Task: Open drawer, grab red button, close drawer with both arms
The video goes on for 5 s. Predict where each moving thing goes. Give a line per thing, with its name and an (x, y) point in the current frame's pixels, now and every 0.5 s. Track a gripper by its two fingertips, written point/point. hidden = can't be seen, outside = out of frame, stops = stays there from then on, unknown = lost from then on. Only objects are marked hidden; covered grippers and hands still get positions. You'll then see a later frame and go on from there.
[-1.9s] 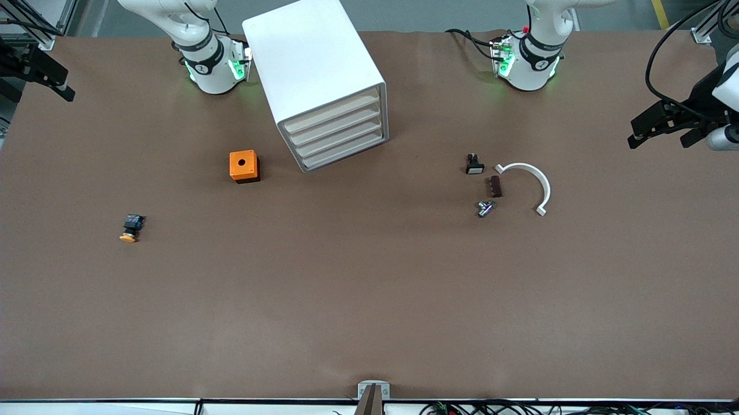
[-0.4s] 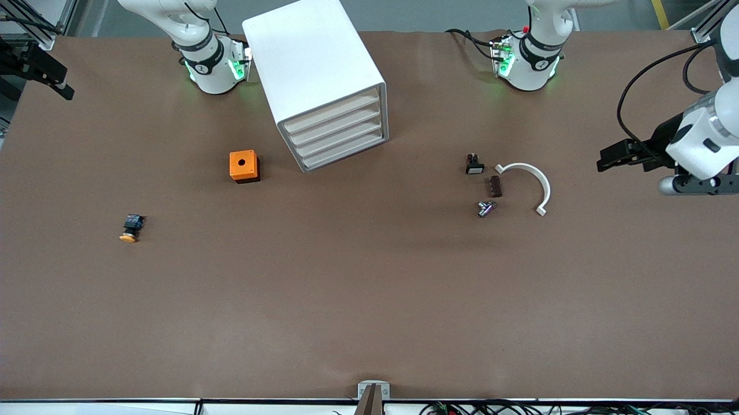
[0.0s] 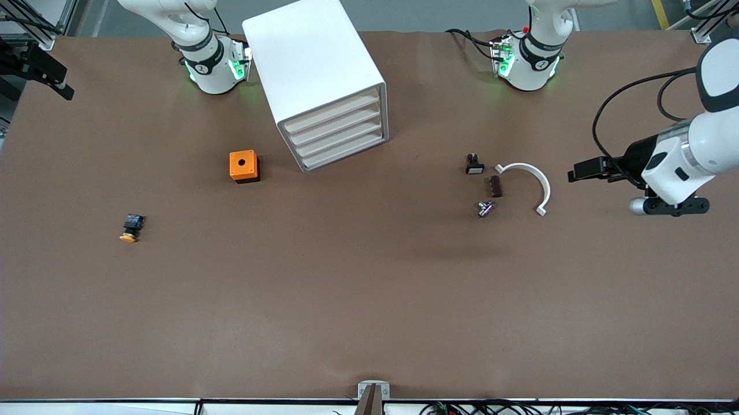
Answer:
robot's left gripper: (569, 178)/(604, 178) (514, 185)/(544, 179) (476, 194)/(500, 177) (431, 207)/(454, 181) (412, 206)/(427, 175) (401, 199)/(408, 167) (384, 176)/(387, 148) (375, 151)/(376, 128) (370, 138)/(370, 126) (365, 121)/(366, 110) (365, 115)/(365, 107)
robot's right gripper: (21, 97)/(71, 97) (21, 97)/(70, 97) (21, 97)/(70, 97) (20, 97)/(70, 96) (20, 97)/(70, 97) (39, 125)/(86, 124) (43, 161)/(87, 162) (74, 148)/(110, 161) (123, 140)/(152, 163) (179, 145)/(202, 175) (230, 147)/(251, 177)

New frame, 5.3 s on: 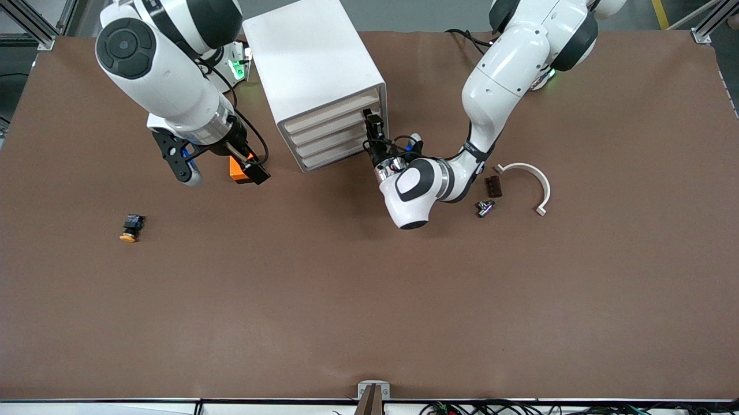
white drawer: (319, 88) (319, 88) (326, 101) (336, 120) (341, 133) (345, 142) stops
red push button: hidden hidden hidden (344, 127) (351, 139) (354, 148) stops
robot's left gripper: (365, 113)/(365, 109) (365, 113)/(365, 109) (371, 124)/(371, 121) (381, 141)/(381, 138) (389, 157)/(389, 153) (393, 163)/(393, 158) (399, 184)/(404, 162) (401, 197)/(416, 169) (413, 209)/(434, 180) (437, 238)/(457, 213) (434, 250)/(454, 227)
robot's right gripper: (245, 145)/(266, 176) (246, 146)/(267, 177) (249, 146)/(271, 176) (257, 145)/(278, 175) (284, 137)/(306, 166) (324, 129)/(345, 156) (338, 126)/(359, 151) (345, 129)/(367, 153) (347, 134)/(369, 158) stops

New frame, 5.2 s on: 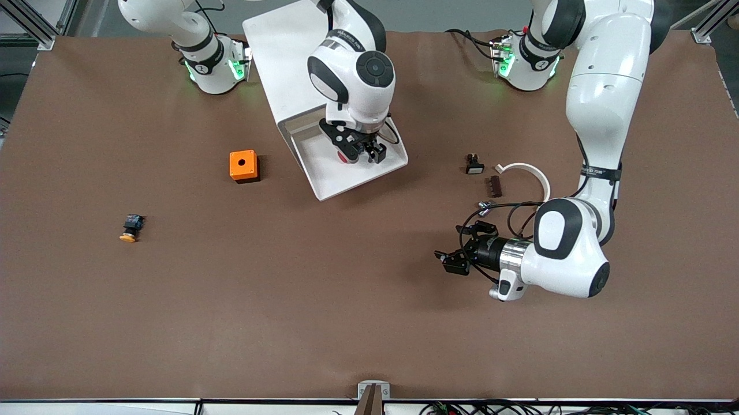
red push button: (353, 151) (353, 151) (352, 156) (337, 170) (267, 194) (213, 214) (192, 222) (179, 225) (166, 227) (154, 227) (162, 227)
robot's left gripper: (436, 253)/(455, 229) (439, 255)/(458, 231) (437, 257)/(456, 233) (438, 259)/(457, 236) (429, 256)/(451, 234) (408, 251)/(432, 231) (391, 247)/(416, 228) (378, 240)/(403, 220) (363, 228)/(390, 210) (356, 216)/(383, 198) (345, 199)/(372, 183)
robot's right gripper: (349, 135)/(370, 158) (358, 142)/(368, 153) (357, 146)/(367, 157) (337, 166)/(346, 178) (273, 180)/(286, 191) (216, 196)/(232, 203) (187, 214)/(203, 218) (180, 216)/(195, 218) (162, 217)/(176, 218) (150, 219)/(164, 219) (159, 219)/(173, 219)

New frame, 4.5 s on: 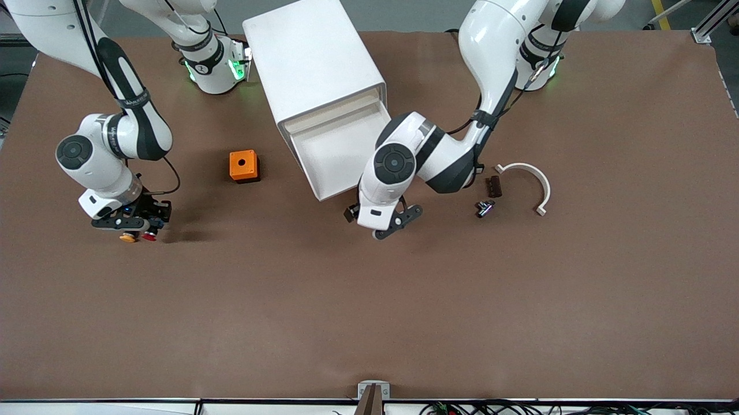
white drawer: (345, 142) (344, 140) (336, 124) (330, 112) (324, 99) (319, 88) stops
robot's left gripper: (355, 215)/(382, 198) (344, 199)/(371, 183) (337, 181)/(365, 166) (331, 167)/(358, 153) (323, 155)/(351, 141) (318, 146)/(346, 133) (317, 145)/(345, 132) (324, 157)/(352, 143) (342, 189)/(372, 175) (387, 198)/(423, 184) (495, 170)/(536, 163)
robot's right gripper: (151, 219)/(165, 219) (160, 219)/(173, 219) (145, 219)/(173, 218) (110, 203)/(147, 202) (57, 169)/(100, 170) (30, 160)/(75, 162) (23, 159)/(69, 162) outside/(44, 149) (8, 128)/(53, 130) (1, 126)/(50, 124) (29, 116)/(77, 112)

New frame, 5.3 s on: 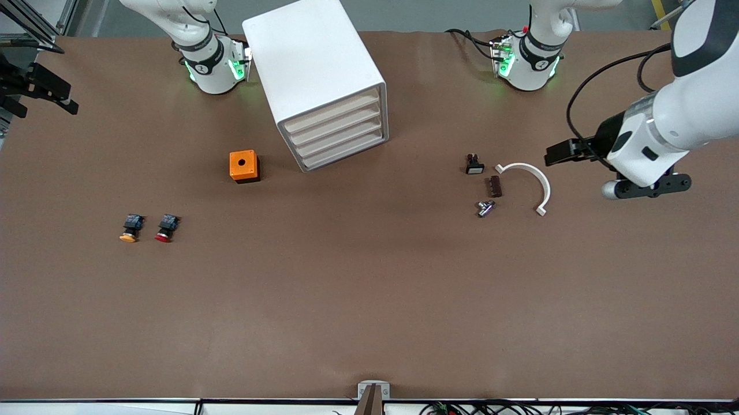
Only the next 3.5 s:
robot's left gripper: (548, 162)/(588, 157) (568, 164)/(606, 160) (595, 156)/(635, 155) (615, 138)/(659, 138) (626, 126)/(673, 126) (628, 134)/(676, 134) stops

